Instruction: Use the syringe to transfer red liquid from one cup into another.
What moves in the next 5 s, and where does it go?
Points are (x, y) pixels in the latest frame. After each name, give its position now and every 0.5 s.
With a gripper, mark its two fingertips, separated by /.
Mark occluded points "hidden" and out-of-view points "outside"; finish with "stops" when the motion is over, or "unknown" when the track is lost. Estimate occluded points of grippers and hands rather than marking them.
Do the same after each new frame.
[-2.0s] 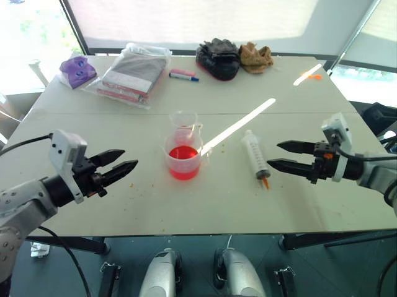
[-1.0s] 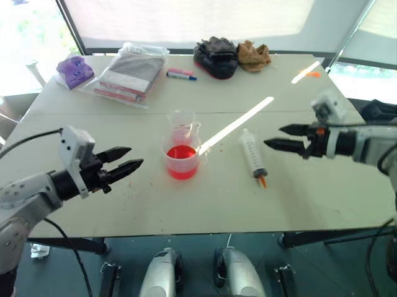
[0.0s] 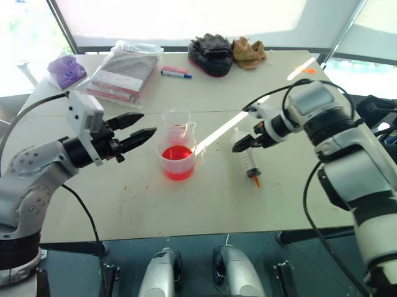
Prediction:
clear syringe with orange tip: (247, 156) (226, 120) (205, 84) (174, 61) (172, 106) (174, 117) (172, 123) (172, 125) (175, 121) (175, 112) (172, 93)
left gripper: (145, 114)/(157, 129) (132, 104)/(145, 118) (120, 94)/(132, 108) (112, 80)/(124, 95) (121, 70)/(133, 85) (137, 68)/(147, 86) (157, 77)/(164, 93) (166, 80)/(173, 96) (170, 72)/(178, 88) (165, 66)/(173, 83) (138, 80)/(146, 97)
right gripper: (232, 151)/(236, 145) (210, 116)/(219, 107) (188, 81)/(202, 69) (154, 56)/(174, 41) (158, 105)/(174, 92) (161, 115)/(177, 103) (158, 122)/(173, 109) (158, 125)/(173, 112) (162, 120)/(178, 108) (162, 114)/(178, 103) (157, 95)/(176, 83)

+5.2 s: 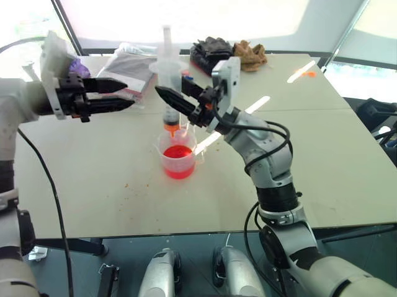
clear syringe with orange tip: (171, 85) (177, 54) (176, 52) (170, 66) (168, 73) (168, 79) (171, 70) (187, 44) (226, 73) (249, 143) (244, 158)
left gripper: (128, 85)/(135, 102) (122, 72)/(132, 87) (126, 34)/(138, 50) (142, 9)/(154, 26) (155, 14)/(165, 32) (160, 27)/(167, 46) (154, 35)/(161, 52) (133, 52)/(142, 66) (126, 92)/(138, 105) (142, 114)/(155, 126) (145, 119)/(159, 130)
right gripper: (155, 87)/(176, 75) (162, 52)/(184, 43) (161, 50)/(181, 41) (157, 64)/(175, 54) (155, 71)/(173, 60) (156, 77)/(173, 66) (157, 66)/(175, 56) (173, 38)/(195, 30) (214, 66)/(231, 59) (234, 133)/(242, 128) (226, 147)/(233, 142)

